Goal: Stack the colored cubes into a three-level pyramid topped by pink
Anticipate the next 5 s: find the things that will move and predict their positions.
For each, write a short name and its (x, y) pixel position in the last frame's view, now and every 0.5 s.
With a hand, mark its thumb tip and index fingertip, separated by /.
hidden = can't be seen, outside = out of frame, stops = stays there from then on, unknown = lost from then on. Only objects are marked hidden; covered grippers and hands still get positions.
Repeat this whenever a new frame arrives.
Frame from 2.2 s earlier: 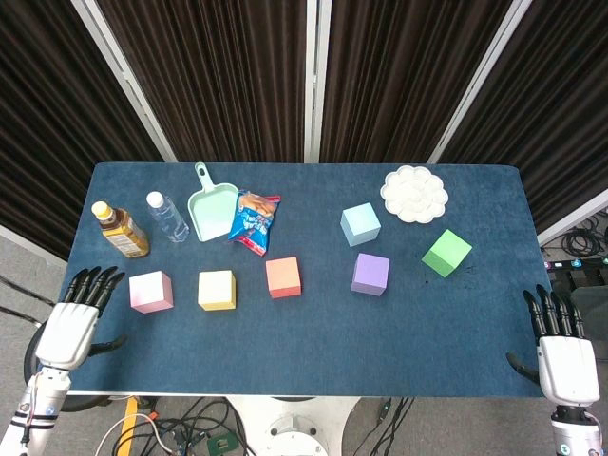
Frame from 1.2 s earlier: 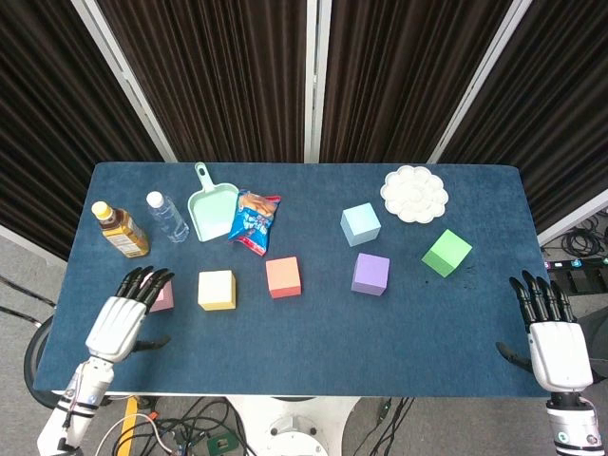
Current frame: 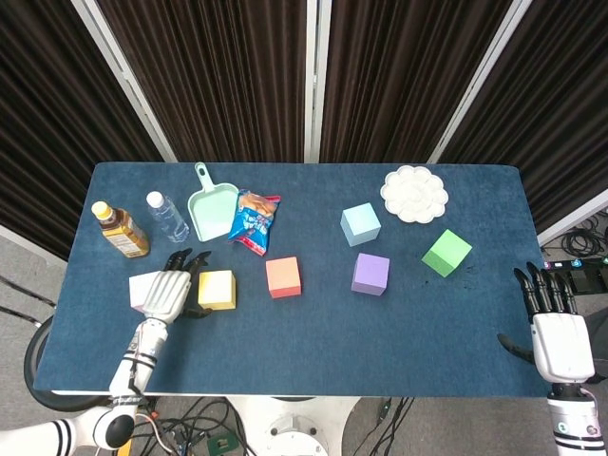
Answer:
yellow cube: (217, 290) (221, 288) (230, 284) (244, 279) (254, 277) (256, 277) stops
left robot hand: (213, 310)/(211, 251) (224, 306)/(223, 249) (235, 300)/(236, 243) (249, 295)/(251, 239) (259, 294)/(262, 238) (261, 293)/(264, 238) (261, 293)/(266, 238) (264, 293)/(270, 239) (265, 294)/(272, 241) (243, 296)/(249, 239) (193, 302)/(190, 240)
right robot hand: (498, 334)/(515, 268) (500, 334)/(517, 269) (502, 334)/(520, 268) (504, 333)/(522, 267) (506, 333)/(524, 268) (506, 333)/(525, 269) (507, 334)/(526, 271) (508, 336)/(528, 272) (505, 336)/(524, 271) (486, 324)/(496, 258) (443, 306)/(443, 241)

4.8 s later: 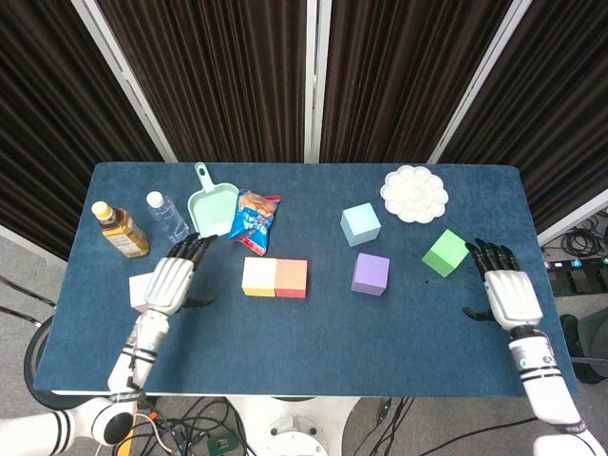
purple cube: (371, 275) (371, 275) (371, 275) (361, 272) (341, 277) (332, 278) (329, 278) (327, 280) (326, 279) stops
left robot hand: (216, 297)/(218, 236) (159, 310)/(148, 248) (129, 318)/(114, 255) (127, 319)/(113, 256) (129, 318)/(115, 255) (130, 320)/(116, 257) stops
right robot hand: (464, 309)/(465, 243) (412, 301)/(409, 238) (378, 294)/(374, 234) (363, 288)/(357, 229) (347, 292)/(332, 236) (338, 294)/(322, 237) (334, 295)/(321, 237) (333, 296)/(319, 239) (331, 295)/(318, 238) (328, 296)/(314, 239) (326, 295)/(313, 238)

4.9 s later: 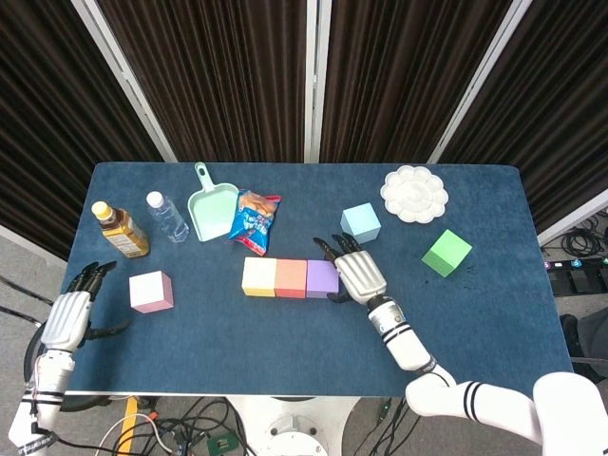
left robot hand: (130, 321)/(116, 261) (128, 323)/(115, 262) (128, 323)/(115, 262) (128, 323)/(116, 262) (131, 322)/(119, 262) (139, 320)/(127, 261) stops
right robot hand: (327, 295)/(313, 238) (325, 295)/(312, 238) (323, 295)/(310, 238) (326, 299)/(310, 241) (333, 295)/(316, 235) (357, 276)/(343, 211) (392, 255)/(368, 195) (388, 243)/(361, 194) (376, 238)/(352, 194) (371, 237)/(348, 192) (369, 235)/(345, 186)

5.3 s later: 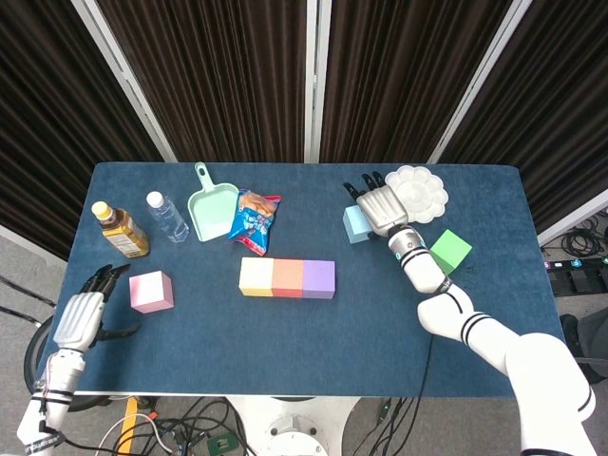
light blue cube: (361, 222) (341, 221) (315, 237) (295, 252) (281, 259) (276, 266) stops
left robot hand: (141, 324)/(130, 265) (144, 327)/(133, 266) (145, 330)/(135, 268) (142, 332)/(132, 271) (139, 333)/(130, 273) (138, 333)/(128, 273) (137, 333)/(128, 273) (136, 333)/(127, 274) (136, 333)/(126, 275) (139, 332)/(130, 272) (162, 328)/(156, 264)
right robot hand: (368, 235)/(344, 183) (351, 235)/(328, 177) (326, 253)/(304, 187) (301, 269)/(283, 203) (287, 277)/(268, 212) (281, 283)/(262, 219) (279, 286)/(260, 222) (278, 285)/(259, 222) (278, 285)/(261, 223) (280, 287)/(264, 223) (329, 270)/(315, 200)

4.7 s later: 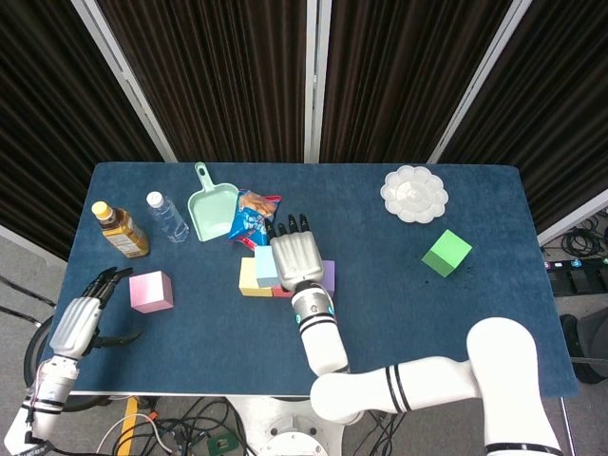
left robot hand: (142, 332)/(133, 269) (180, 325)/(176, 260) (216, 311)/(210, 245) (253, 300)/(248, 231) (266, 290)/(256, 228) (273, 283)/(259, 223) (277, 284)/(268, 224) (279, 284)/(275, 224) (277, 282)/(275, 221) (274, 281)/(271, 220) (271, 283)/(266, 222)
right robot hand: (281, 288)/(266, 219) (371, 255)/(358, 183) (426, 266)/(407, 199) (442, 268)/(427, 201) (447, 269)/(433, 202) (451, 269)/(440, 201) stops

